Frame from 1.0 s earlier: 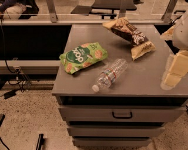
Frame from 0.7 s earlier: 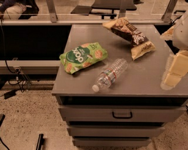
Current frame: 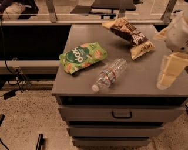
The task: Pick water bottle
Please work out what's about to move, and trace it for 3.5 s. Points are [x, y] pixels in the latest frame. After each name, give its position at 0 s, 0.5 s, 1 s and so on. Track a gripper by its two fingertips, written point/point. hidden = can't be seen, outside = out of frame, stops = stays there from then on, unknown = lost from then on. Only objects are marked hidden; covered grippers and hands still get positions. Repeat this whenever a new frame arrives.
clear plastic water bottle: [111, 75] [111, 75] [111, 75] [111, 75] [111, 75] [110, 73] [109, 72] [108, 71]
robot gripper: [154, 38]/[161, 88] [131, 44]/[148, 87] [118, 47]/[141, 85] [111, 52]/[134, 85] [106, 59]/[127, 86] [108, 61]/[124, 82] [109, 62]/[121, 78] [110, 63]/[120, 76]

